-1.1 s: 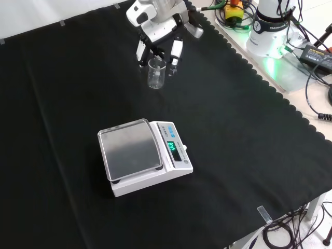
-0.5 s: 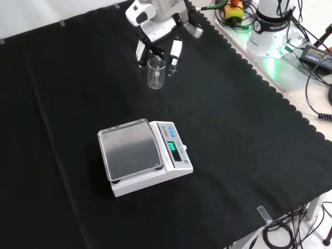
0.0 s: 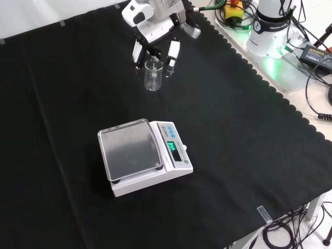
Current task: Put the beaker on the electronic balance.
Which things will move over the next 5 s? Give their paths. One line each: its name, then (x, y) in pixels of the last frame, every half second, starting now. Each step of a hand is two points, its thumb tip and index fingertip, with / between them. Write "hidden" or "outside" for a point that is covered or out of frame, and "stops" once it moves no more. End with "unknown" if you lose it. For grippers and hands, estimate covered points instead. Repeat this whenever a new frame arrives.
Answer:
clear glass beaker: (153, 75) (141, 88) (139, 105) (136, 122) (135, 132) (134, 135) (132, 139) (134, 140) stops
five-fingered robot hand: (168, 76)/(140, 72) (157, 87)/(127, 85) (154, 103)/(125, 104) (150, 120)/(123, 123) (148, 130)/(121, 134) (146, 135)/(120, 139) (145, 141)/(119, 144) (149, 145)/(119, 147) (152, 147)/(113, 149) (152, 133)/(106, 136) (151, 120)/(103, 122)

